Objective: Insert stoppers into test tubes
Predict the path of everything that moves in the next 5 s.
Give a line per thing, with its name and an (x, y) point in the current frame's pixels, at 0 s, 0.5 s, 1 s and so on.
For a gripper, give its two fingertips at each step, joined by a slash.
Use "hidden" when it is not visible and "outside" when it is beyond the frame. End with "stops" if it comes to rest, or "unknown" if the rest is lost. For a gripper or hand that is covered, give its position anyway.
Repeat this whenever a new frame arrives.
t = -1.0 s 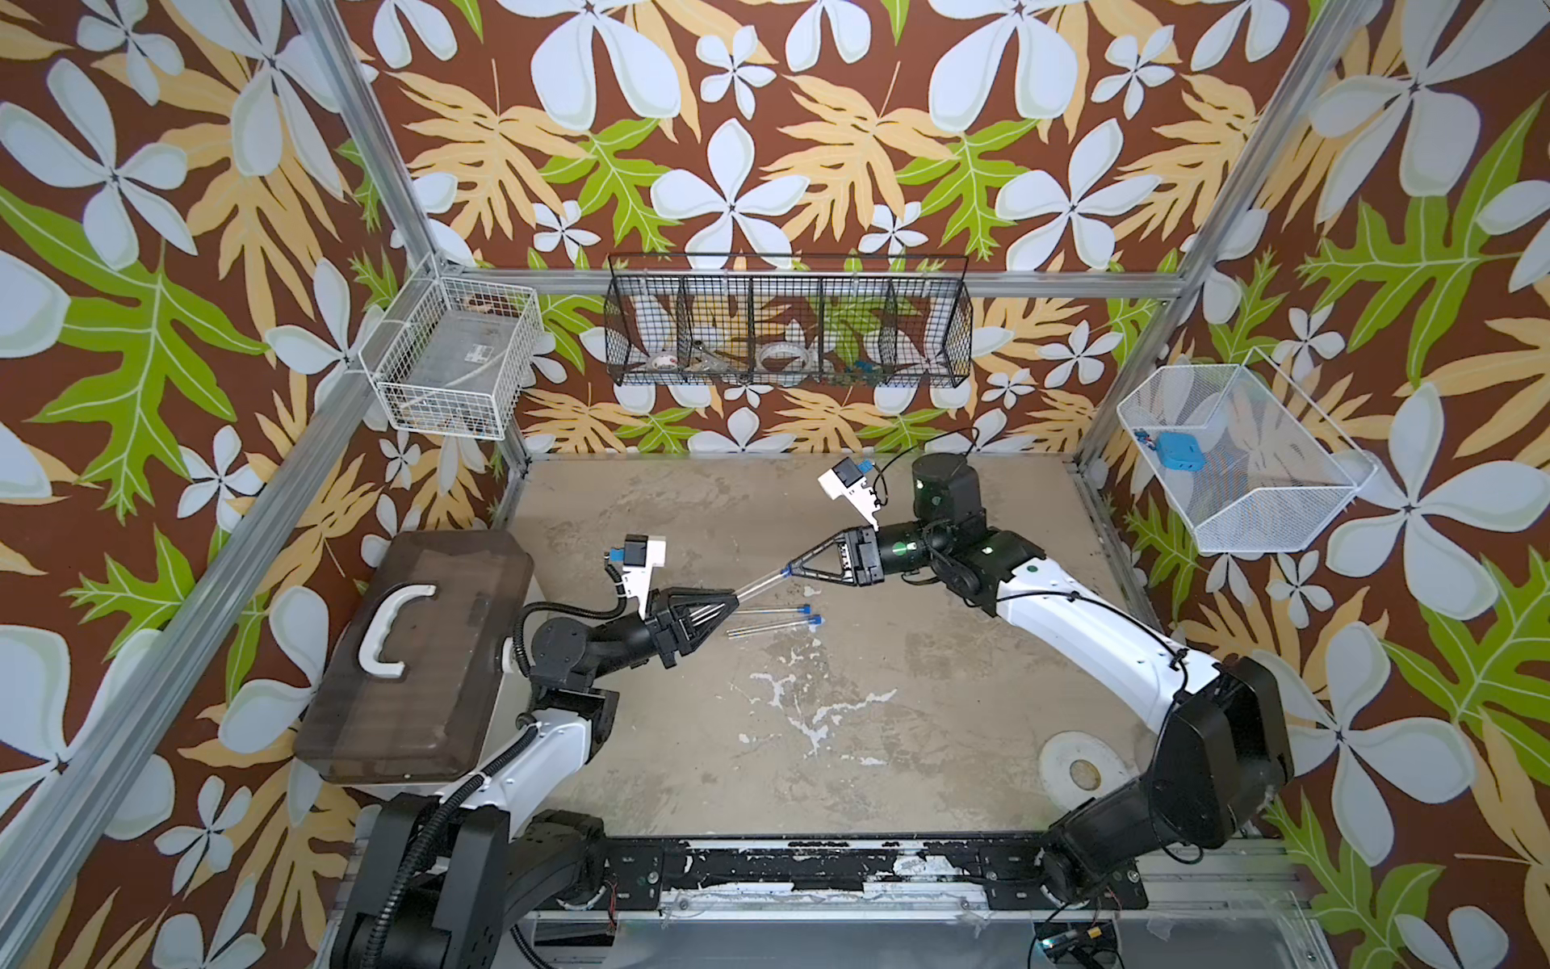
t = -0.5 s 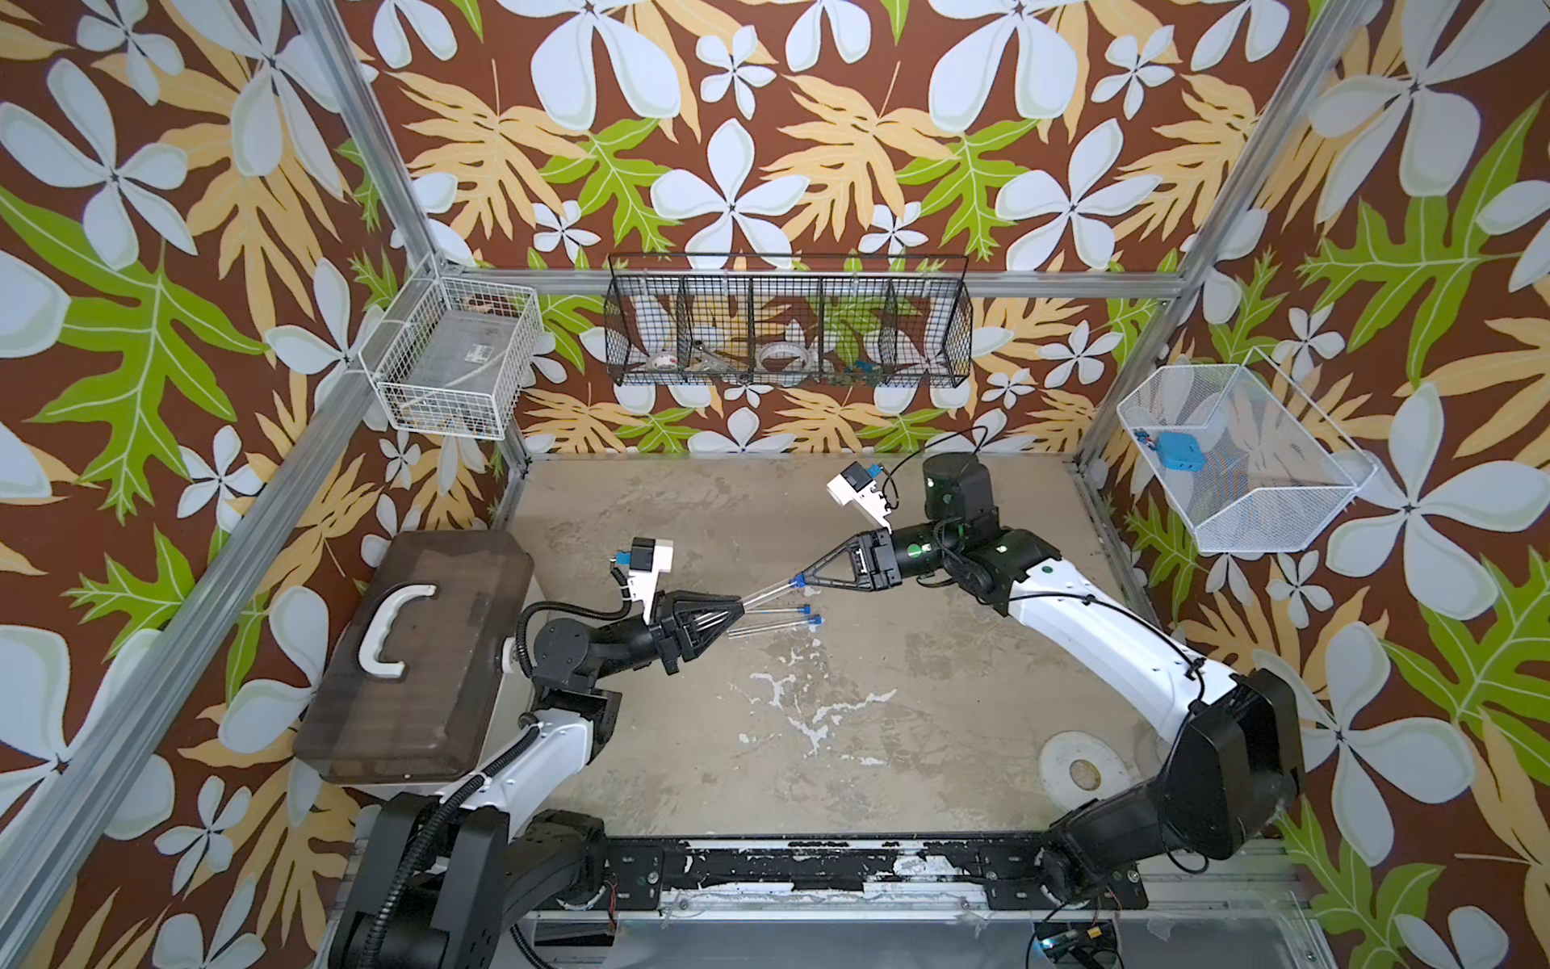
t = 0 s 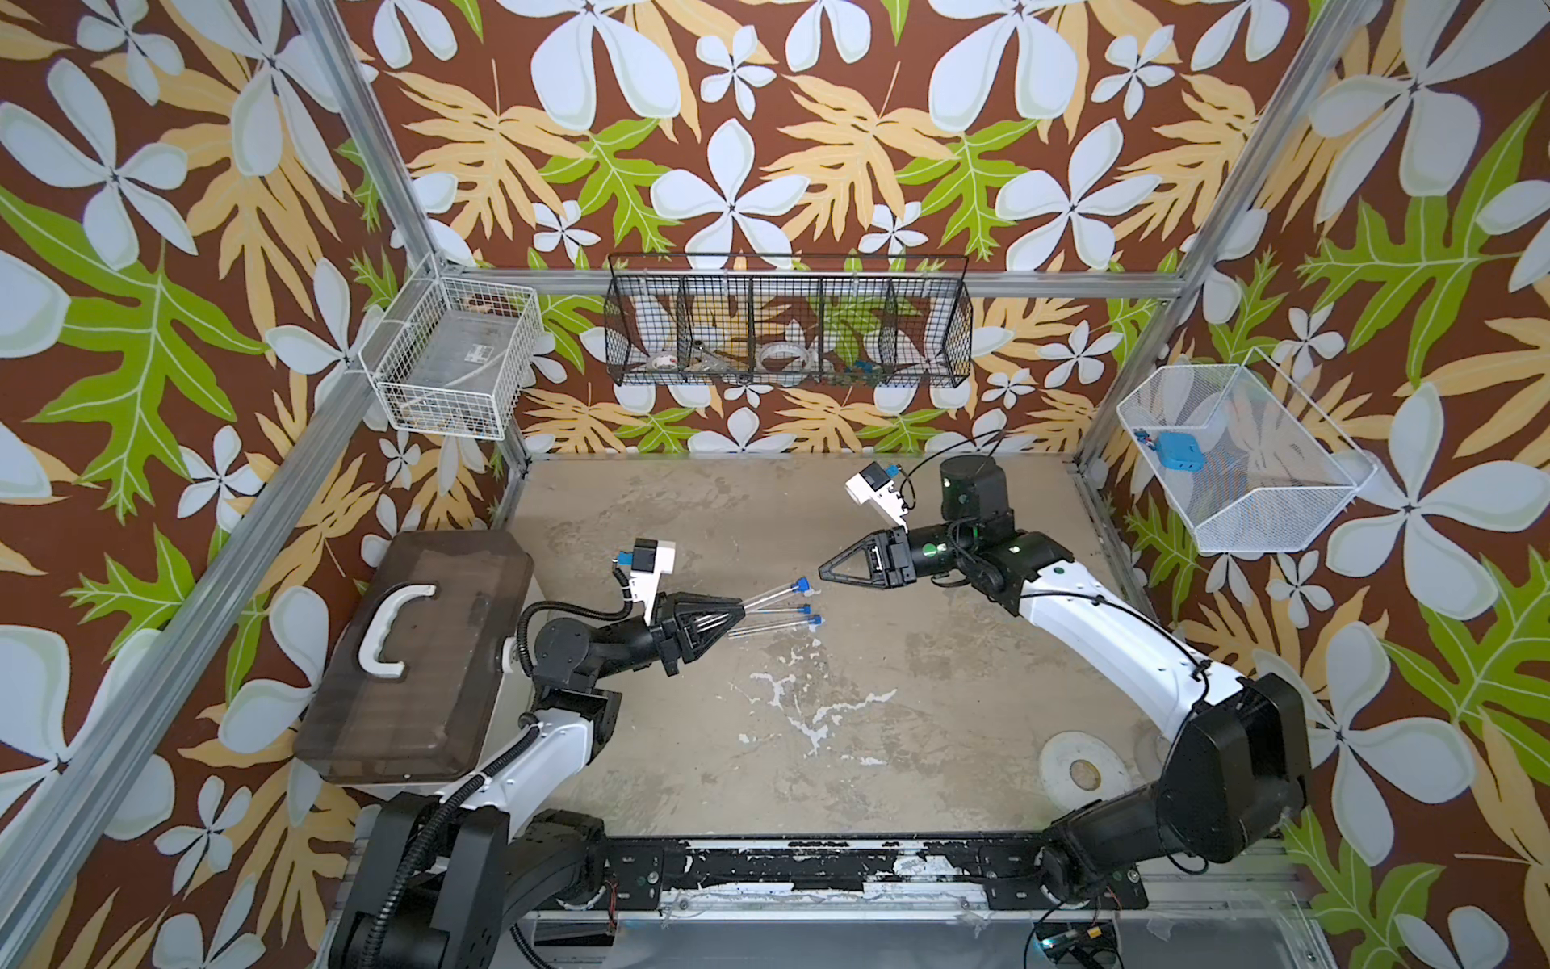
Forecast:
clear test tube: (763, 598) (765, 600) (765, 598) (762, 598) (761, 597) (764, 602) (766, 605) (769, 605) (773, 608) (780, 620) (792, 642)
robot's left gripper: (741, 604)/(742, 610) (741, 605)/(742, 610) (741, 605)/(742, 611) (741, 605)/(742, 611) (741, 604)/(742, 610) (745, 607)/(747, 611) (746, 610)/(747, 614) (747, 611)/(749, 617) (749, 613)/(750, 618) (757, 623)/(759, 628) (766, 642)/(768, 648)
robot's right gripper: (820, 573)/(820, 573) (807, 581)/(808, 582) (804, 583)/(804, 584) (797, 586)/(797, 586) (793, 582)/(793, 582) (794, 588)/(794, 588) (791, 592)/(792, 592) (807, 592)/(808, 592) (830, 582)/(832, 581) (826, 633)/(836, 591) (813, 665)/(809, 630)

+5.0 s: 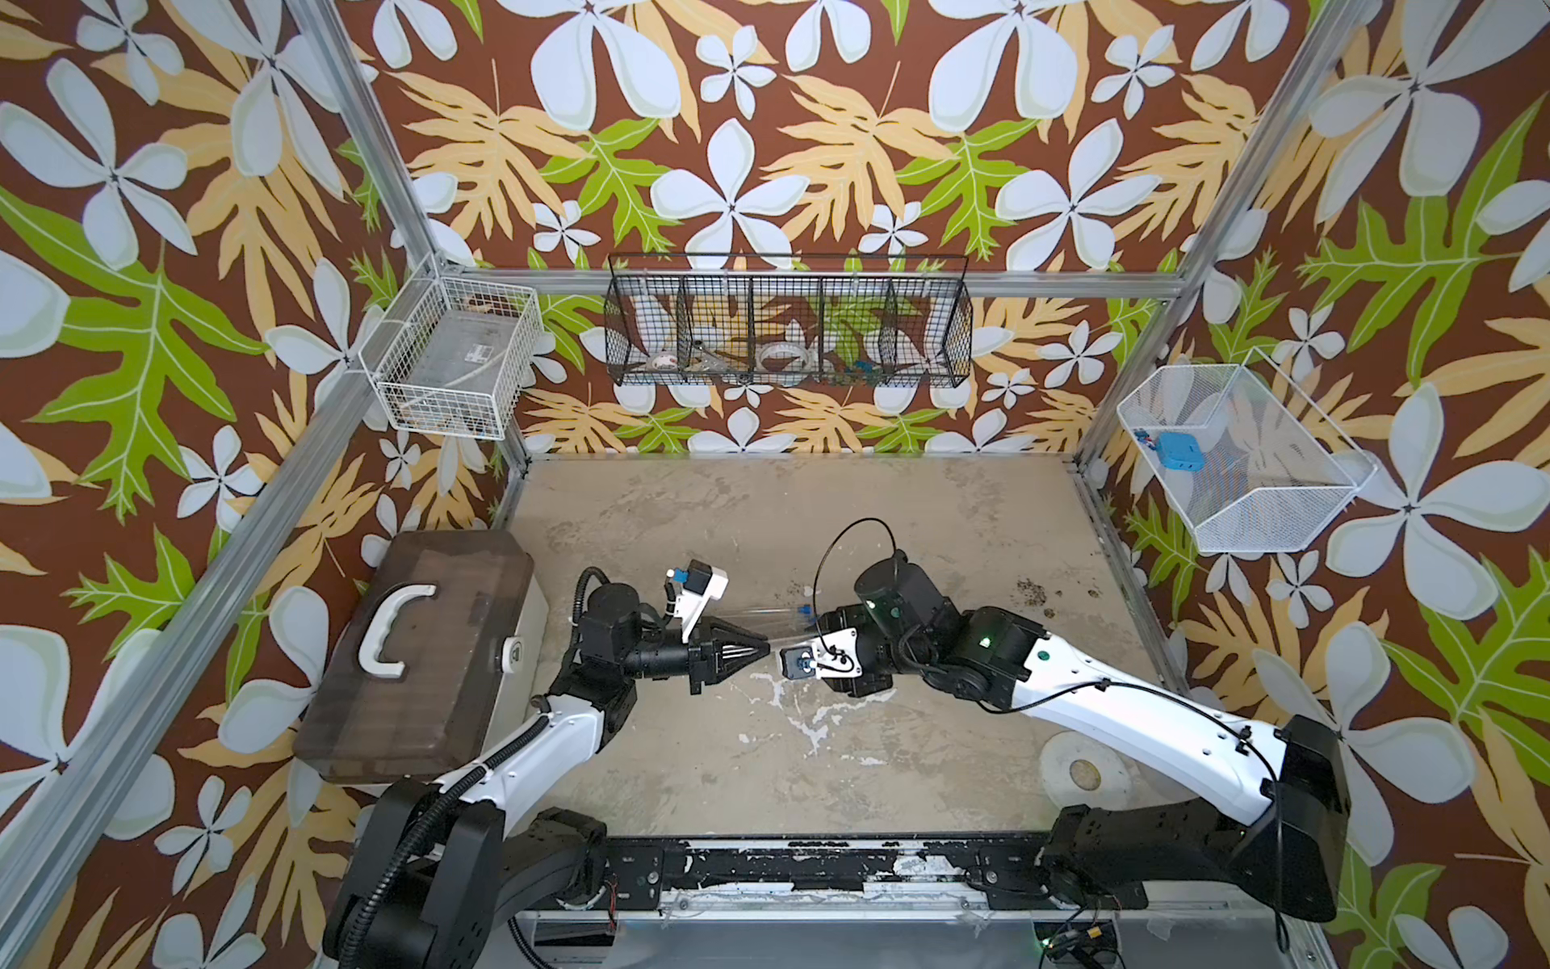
clear test tube: (792, 642) (792, 642) (785, 649) (771, 672) (769, 686) stops
robot's left gripper: (766, 642)/(768, 648) (766, 643)/(768, 649) (763, 637)/(769, 654) (689, 573)/(733, 596) (632, 577)/(691, 593) (608, 576)/(670, 584) (620, 589)/(680, 601) (604, 603)/(666, 611) (591, 592)/(654, 590) (589, 592)/(652, 590) unknown
robot's right gripper: (813, 665)/(809, 630) (811, 648)/(809, 633) (815, 647)/(814, 640) (821, 676)/(820, 670) (811, 690)/(809, 680) (820, 686)/(816, 660) (876, 620)/(911, 571) (966, 609)/(1025, 596) (982, 599)/(1042, 595) (994, 589)/(1056, 593) unknown

